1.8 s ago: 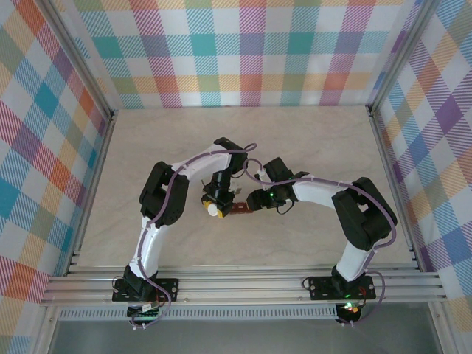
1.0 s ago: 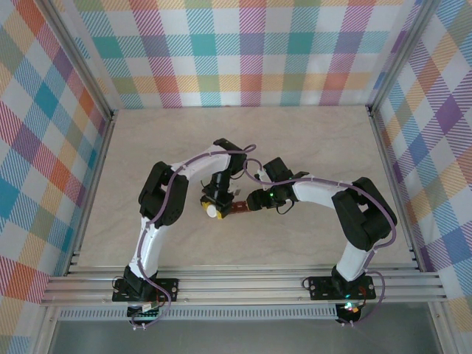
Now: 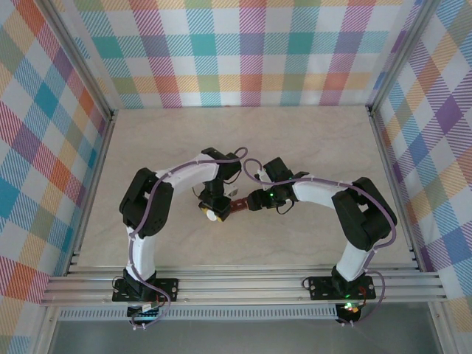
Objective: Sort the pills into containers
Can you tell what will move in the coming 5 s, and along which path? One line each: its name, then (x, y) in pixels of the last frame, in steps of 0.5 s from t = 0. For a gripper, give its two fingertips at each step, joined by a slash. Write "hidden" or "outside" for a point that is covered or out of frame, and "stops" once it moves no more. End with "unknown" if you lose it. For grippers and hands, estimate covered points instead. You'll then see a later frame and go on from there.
white pill bottle: (217, 210) (218, 210) (218, 210) (220, 205) (224, 196) (228, 188) (230, 174) (230, 155) (230, 145) stops
robot's left gripper: (210, 215)/(219, 220) (212, 214)/(221, 219) (212, 214)/(221, 219) (214, 215)/(223, 220) (216, 213)/(225, 218) (226, 197)/(234, 203) (226, 172)/(235, 178) (225, 148)/(235, 155) stops
robot's right gripper: (249, 206)/(263, 203) (249, 206)/(263, 203) (249, 205)/(262, 203) (251, 201)/(265, 198) (265, 192)/(281, 190) (272, 190)/(290, 189) (274, 189)/(292, 190) (272, 185)/(291, 187) (277, 189)/(296, 191) (274, 188)/(293, 189) (277, 194)/(295, 193)

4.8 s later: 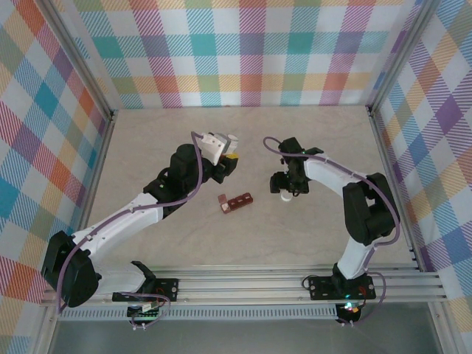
white pill bottle: (230, 146) (231, 146) (231, 147) (231, 147) (231, 147) (232, 152) (240, 159) (252, 170) (256, 174) (260, 177) (260, 179)
white bottle cap: (286, 196) (286, 196) (286, 196) (286, 196) (285, 193) (282, 177) (285, 158) (281, 150) (275, 158) (270, 164) (269, 168)
robot's left gripper: (226, 148)/(236, 155) (226, 149)/(236, 156) (226, 149)/(236, 156) (226, 149)/(236, 156) (227, 149)/(237, 156) (228, 156)/(238, 162) (237, 160)/(246, 167) (251, 171)/(258, 179) (256, 176)/(263, 184) (259, 177)/(265, 185) (259, 179)/(265, 187)
robot's right gripper: (276, 191)/(294, 191) (278, 196)/(294, 195) (280, 196)/(292, 195) (281, 195)/(291, 195) (280, 192)/(289, 192) (277, 177)/(286, 177) (280, 155)/(290, 156) (276, 149)/(286, 150) (268, 158)/(276, 159) (264, 162)/(273, 164) (261, 167)/(269, 168)

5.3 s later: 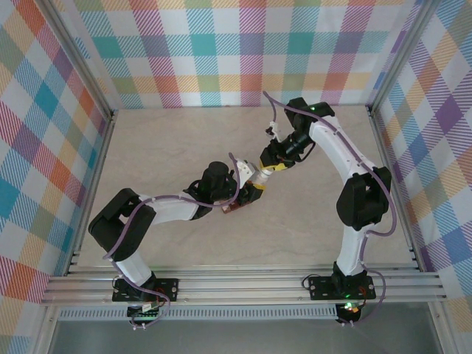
white pill bottle: (260, 180) (260, 181) (259, 182) (258, 183) (257, 185) (255, 187) (258, 180) (262, 172) (261, 171) (260, 167) (260, 166)
white bottle cap: (268, 170) (267, 172) (266, 174) (265, 175) (264, 177) (263, 179) (264, 173) (266, 166) (266, 165) (264, 161) (263, 159)
robot's left gripper: (259, 179)/(265, 187) (258, 181)/(263, 189) (258, 181)/(263, 189) (258, 181)/(263, 190) (257, 183)/(262, 192) (255, 186)/(261, 195) (261, 174)/(267, 183) (261, 172)/(267, 181) (261, 172)/(267, 180) (261, 170)/(267, 178) (261, 168)/(267, 175)
robot's right gripper: (262, 169)/(270, 170) (263, 171)/(271, 172) (260, 173)/(267, 175) (260, 175)/(267, 176) (258, 176)/(266, 177) (256, 179)/(264, 181) (249, 178)/(262, 181) (255, 158)/(269, 165) (270, 146)/(283, 155) (273, 149)/(284, 153) (266, 155)/(277, 157)

